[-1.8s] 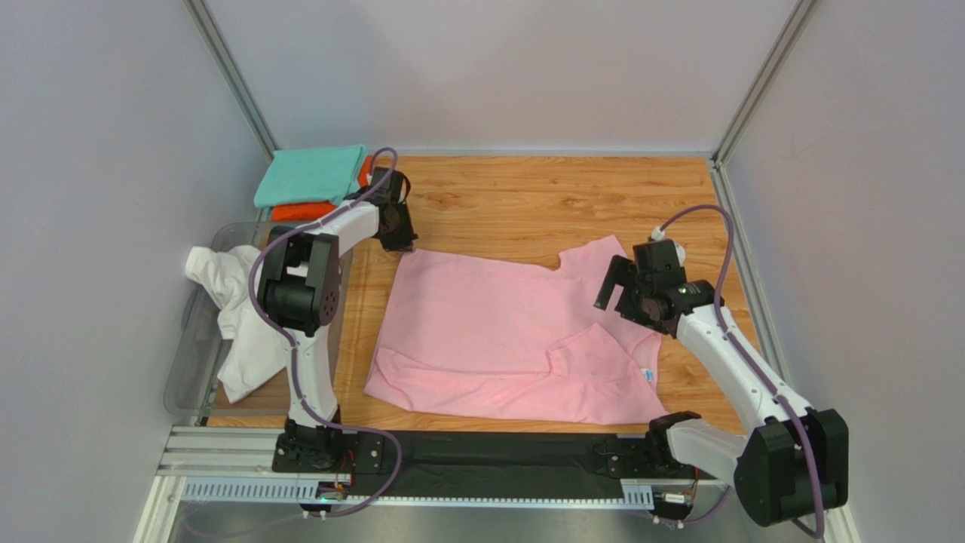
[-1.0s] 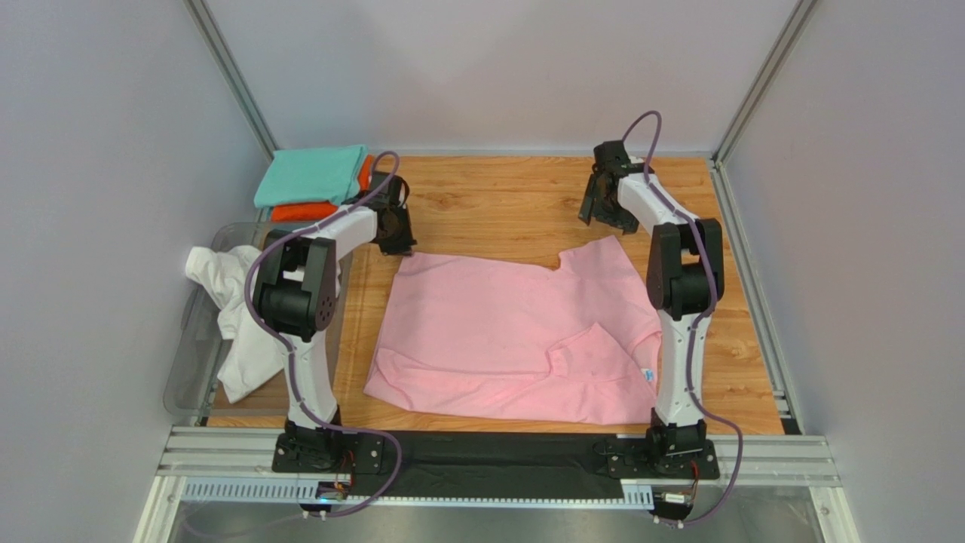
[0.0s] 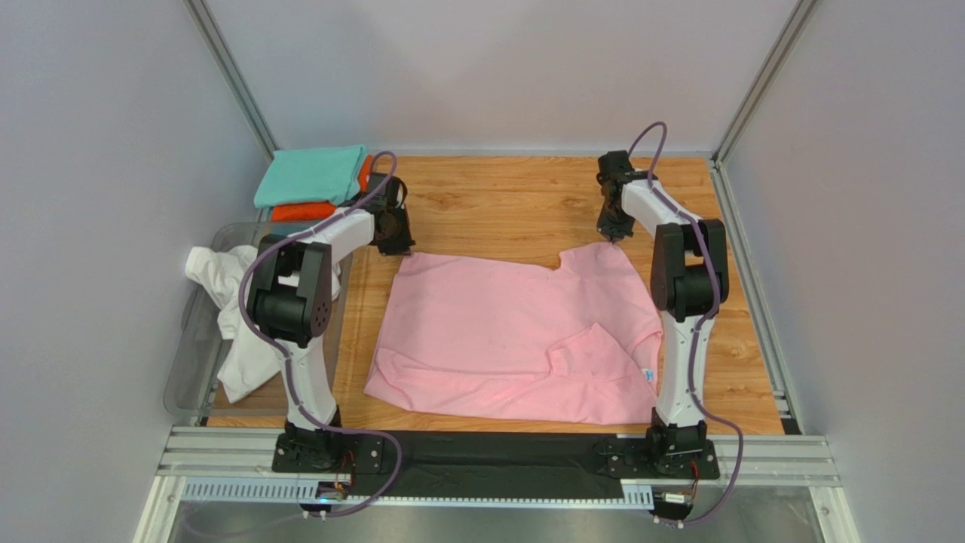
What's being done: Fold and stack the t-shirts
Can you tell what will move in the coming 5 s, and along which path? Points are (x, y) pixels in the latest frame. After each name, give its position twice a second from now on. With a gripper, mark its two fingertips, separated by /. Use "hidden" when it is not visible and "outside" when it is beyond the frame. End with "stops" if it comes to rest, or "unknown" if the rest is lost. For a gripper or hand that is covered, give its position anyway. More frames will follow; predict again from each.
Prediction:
pink t-shirt: (519, 338) (519, 338) (519, 344) (517, 356) (517, 360) (516, 363) stops
robot's left gripper: (409, 252)/(409, 252) (409, 254)/(409, 254) (400, 275)/(400, 275) (390, 295)/(390, 295) (386, 300)/(386, 300) (385, 323)/(385, 323) (377, 334)/(396, 327) (380, 328)/(414, 316) (401, 338)/(435, 331) stops
robot's right gripper: (616, 240)/(616, 240) (622, 247)/(622, 247) (635, 279)/(635, 279) (646, 300)/(646, 300) (653, 315)/(653, 315) (651, 340)/(651, 340) (639, 349)/(654, 358) (606, 329)/(647, 350) (570, 324)/(608, 338) (567, 360)/(607, 373) (565, 370)/(603, 387)

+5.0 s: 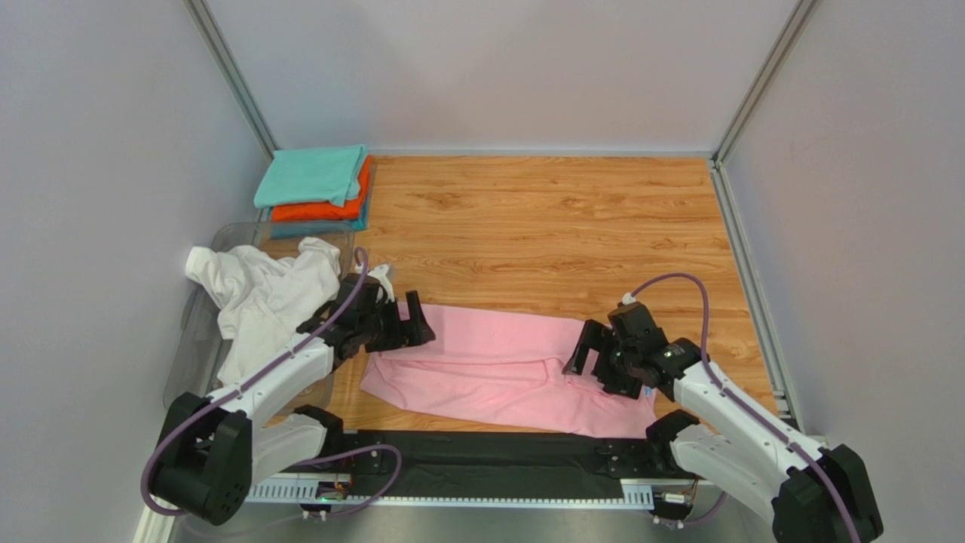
pink t-shirt: (511, 370) (511, 370) (513, 367) (521, 356) (520, 330) (515, 315) (504, 314) (495, 314) stops
robot's left gripper: (399, 341)/(434, 335) (398, 341)/(432, 335) (403, 343)/(437, 337) (411, 344)/(443, 337) (415, 374)/(445, 367) (446, 400)/(477, 398) (495, 412)/(528, 416) (500, 416)/(535, 422) (474, 408)/(508, 417) (426, 424)/(460, 426) (426, 423)/(463, 427)
robot's right gripper: (565, 371)/(602, 387) (573, 365)/(613, 382) (573, 370)/(613, 389) (580, 338)/(615, 362) (565, 266)/(596, 287) (526, 225)/(558, 239) (485, 215)/(516, 224) (462, 217)/(494, 222) (475, 182)/(511, 185) (529, 310)/(570, 309) (530, 416)/(560, 405)

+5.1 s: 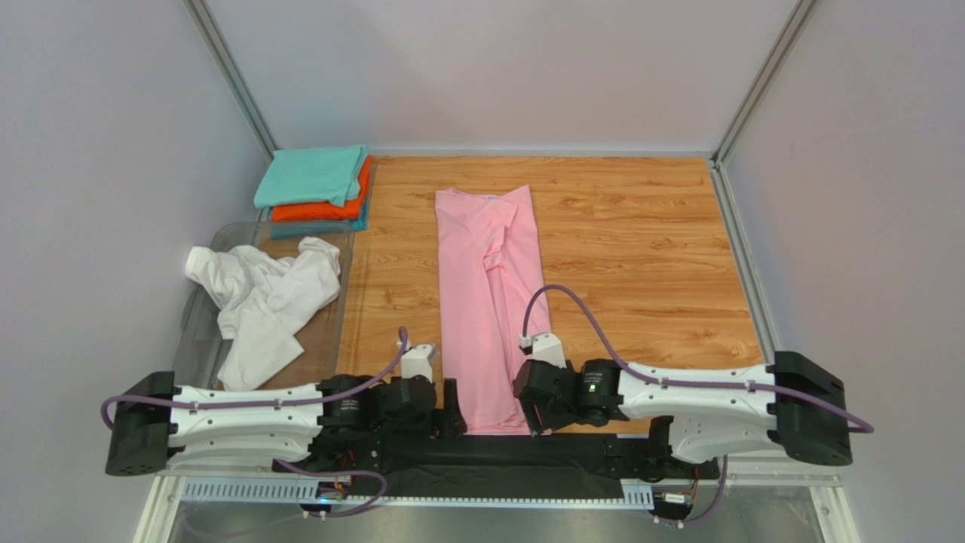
pink t-shirt: (495, 312) (495, 312) (495, 312) (495, 312) (495, 312) (494, 313) (493, 321) (492, 304) (491, 285) (489, 276) (488, 270)
robot's left gripper: (430, 423)/(466, 426) (448, 426)/(449, 426) (450, 426)/(450, 426) (449, 426)/(449, 426) (449, 426)/(449, 426) (448, 426)/(448, 426) (449, 431)/(449, 431) (456, 389)/(456, 389) (451, 332)/(451, 332) (441, 297)/(441, 297) (442, 278)/(442, 278)
robot's right gripper: (530, 422)/(559, 411) (531, 425)/(553, 418) (551, 422)/(555, 421) (562, 428)/(570, 427) (546, 421)/(563, 419) (548, 429)/(550, 429) (549, 434)/(549, 434) (538, 377)/(538, 377) (541, 319)/(541, 319) (534, 284)/(534, 284) (530, 270)/(530, 270)

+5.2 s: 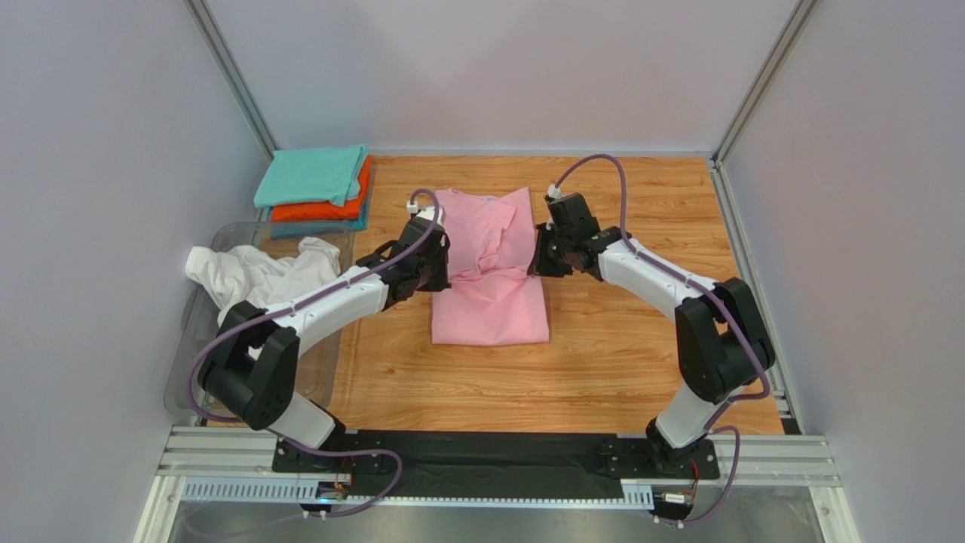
pink t-shirt: (488, 268) (488, 268) (488, 268) (488, 268) (488, 268) (488, 268) (488, 268) (487, 272) (490, 300) (489, 336) (488, 345)
robot's left gripper: (445, 277)/(445, 277) (444, 278)/(453, 278) (428, 272)/(464, 272) (413, 283)/(451, 282) (409, 339)/(443, 334) (418, 345)/(444, 340) (424, 340)/(441, 337) (436, 340)/(436, 340) (437, 366)/(437, 366) (435, 399)/(435, 399) (429, 405)/(429, 405)
robot's right gripper: (530, 270)/(530, 270) (530, 272)/(531, 272) (517, 263)/(541, 266) (522, 271)/(560, 275) (535, 324)/(572, 329) (527, 332)/(561, 338) (529, 332)/(548, 337) (537, 338)/(538, 338) (541, 367)/(542, 367) (547, 407)/(548, 407) (558, 410)/(559, 410)

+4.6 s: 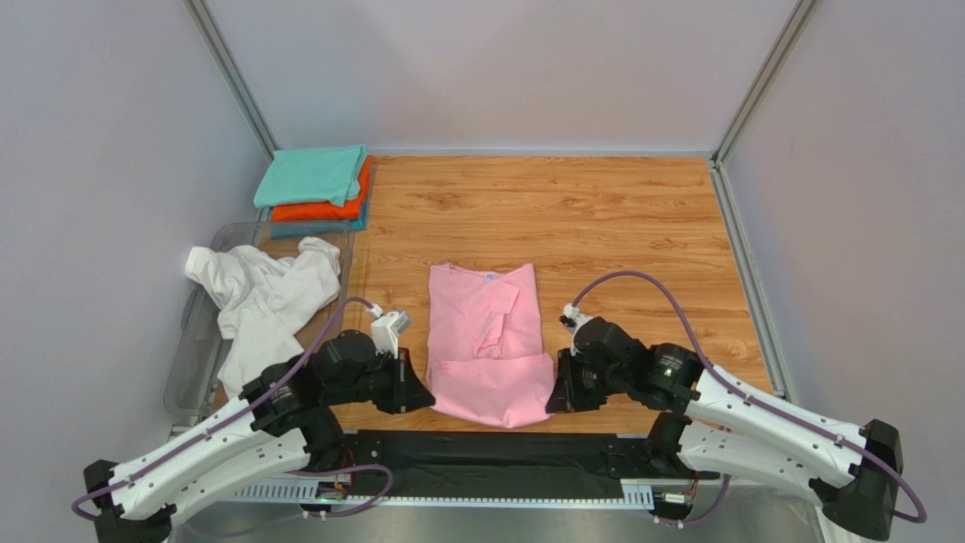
pink t-shirt: (488, 345) (487, 345) (484, 337) (481, 328) (485, 317) (488, 311) (491, 304) stops
robot's left gripper: (435, 400)/(435, 400) (429, 402)/(429, 402) (422, 358)/(422, 358) (413, 321)/(413, 321) (420, 293)/(420, 293) (430, 274)/(430, 274) (428, 275)/(443, 273) (411, 254)/(448, 249) (447, 270)/(478, 264) stops
robot's right gripper: (548, 409)/(549, 409) (557, 404)/(558, 404) (550, 358)/(551, 358) (539, 325)/(540, 325) (538, 291)/(538, 291) (532, 273)/(533, 273) (525, 261)/(541, 271) (527, 244)/(553, 257) (500, 261)/(528, 271) (496, 252)/(523, 265) (501, 251)/(527, 265)

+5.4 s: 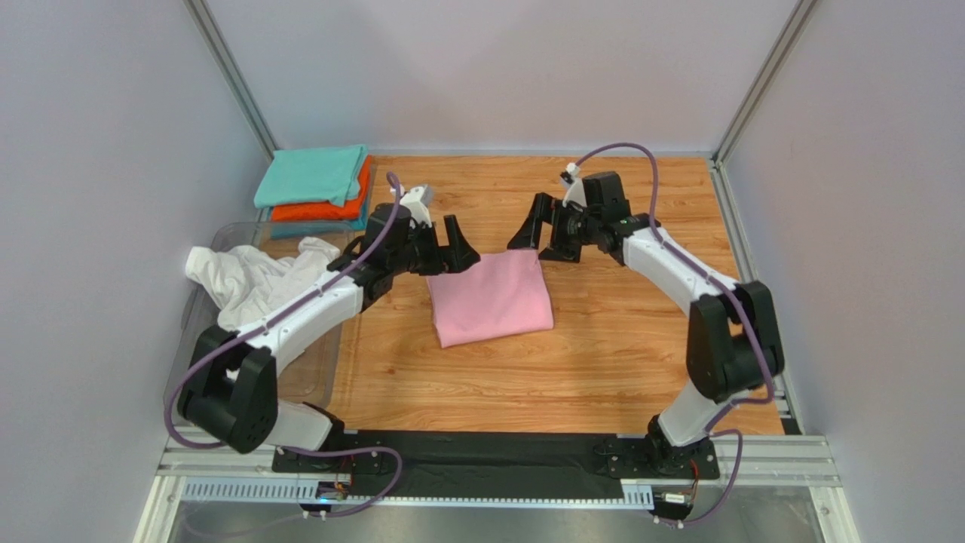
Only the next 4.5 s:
pink t-shirt: (488, 297) (492, 296) (492, 296) (494, 297) (495, 297) (495, 297) (494, 297) (487, 292) (467, 280) (409, 228)
robot's left gripper: (447, 260)/(479, 258) (452, 327)/(482, 324) (448, 332)/(478, 327) (433, 314)/(467, 312) (390, 301)/(427, 294) (417, 316)/(451, 310) (439, 305)/(462, 301) (458, 294)/(458, 294) (433, 263)/(433, 263) (382, 196)/(382, 196)
robot's right gripper: (509, 246)/(538, 256) (496, 297)/(525, 306) (508, 306)/(536, 317) (518, 303)/(547, 313) (566, 288)/(603, 294) (590, 313)/(630, 324) (590, 319)/(630, 330) (591, 322)/(631, 333) (594, 321)/(634, 333) (594, 328)/(635, 341)

